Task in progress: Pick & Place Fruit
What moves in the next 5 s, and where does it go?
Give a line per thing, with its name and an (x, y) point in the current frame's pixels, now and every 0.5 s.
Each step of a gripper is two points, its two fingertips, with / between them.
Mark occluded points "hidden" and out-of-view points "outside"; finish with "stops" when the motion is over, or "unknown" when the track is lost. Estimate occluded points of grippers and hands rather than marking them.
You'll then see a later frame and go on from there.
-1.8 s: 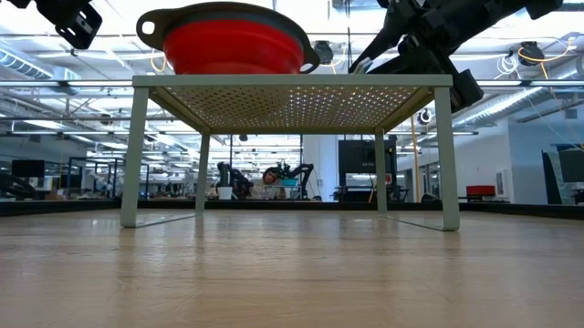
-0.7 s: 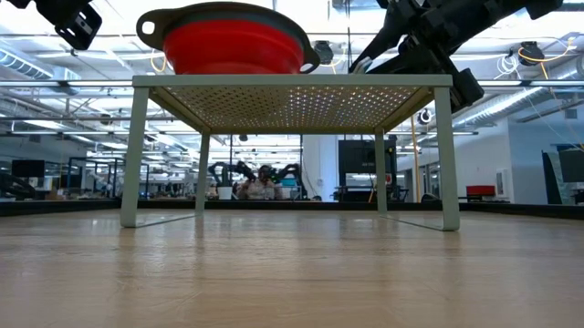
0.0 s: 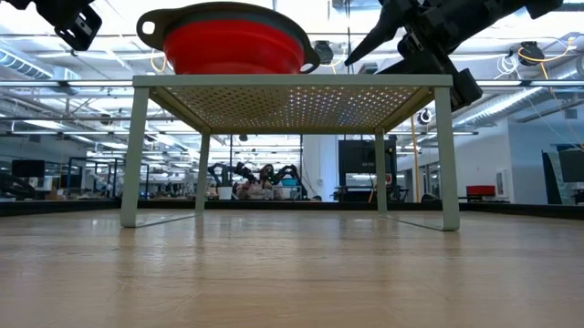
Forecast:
robot's right gripper: (348, 65)/(360, 85) (349, 56)/(359, 75) (350, 54)/(360, 74) (352, 63)/(363, 82) (349, 54)/(359, 73) (350, 60)/(361, 80) (350, 57)/(360, 77) (357, 16)/(365, 38) outside outside outside

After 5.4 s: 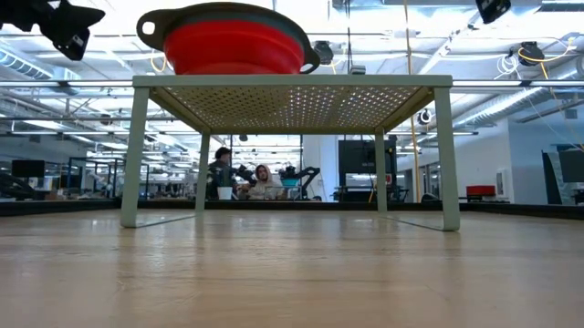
robot's left gripper: (101, 11)/outside (99, 8)/outside (103, 29)/(79, 8) (103, 57)/(78, 37) (98, 59)/(71, 41) stops
robot's right gripper: outside outside (487, 26)/(487, 26) (486, 67)/(486, 67) (504, 67)/(504, 67) (499, 86)/(499, 86) stops

